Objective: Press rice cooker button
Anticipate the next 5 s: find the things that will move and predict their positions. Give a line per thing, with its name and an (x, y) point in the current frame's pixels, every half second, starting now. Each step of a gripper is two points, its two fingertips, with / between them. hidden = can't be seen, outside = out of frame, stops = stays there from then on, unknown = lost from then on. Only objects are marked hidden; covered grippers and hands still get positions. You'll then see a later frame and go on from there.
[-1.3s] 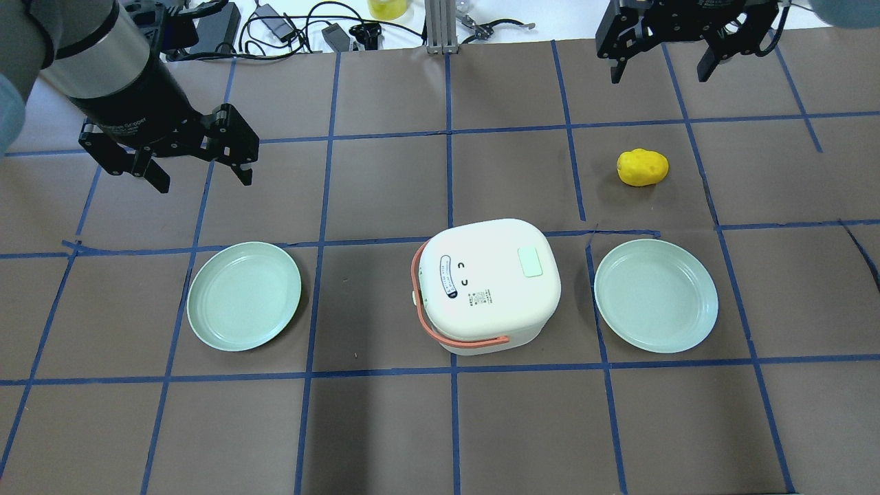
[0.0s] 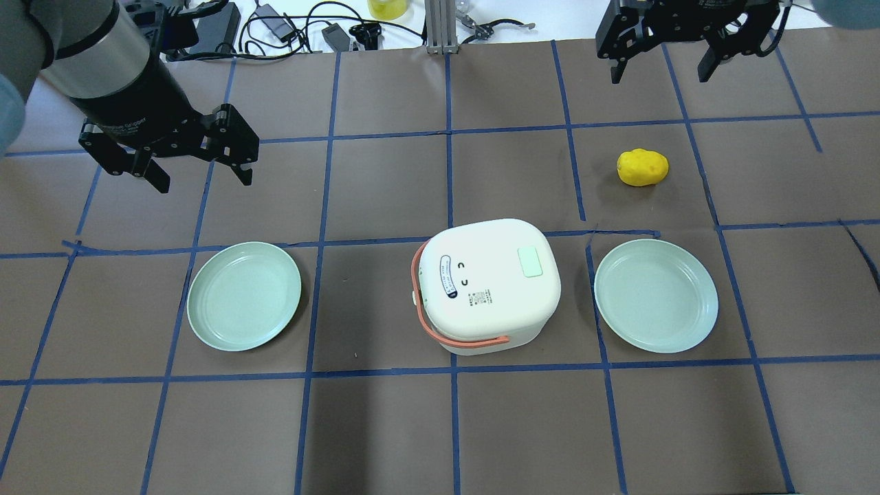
white rice cooker lid: (490, 278) (490, 278) (490, 278) (490, 278) (490, 276) (490, 273) (490, 270) (441, 257) (431, 257) stops
robot's right gripper: (618, 77)/(699, 76) (615, 100)/(676, 100) (578, 185)/(594, 185) (541, 249)/(543, 249) (533, 265)/(535, 265) (526, 267)/(528, 267) (515, 237)/(549, 234) (566, 145)/(638, 148) (634, 86)/(712, 89) (643, 86)/(722, 86) (642, 93)/(722, 92)

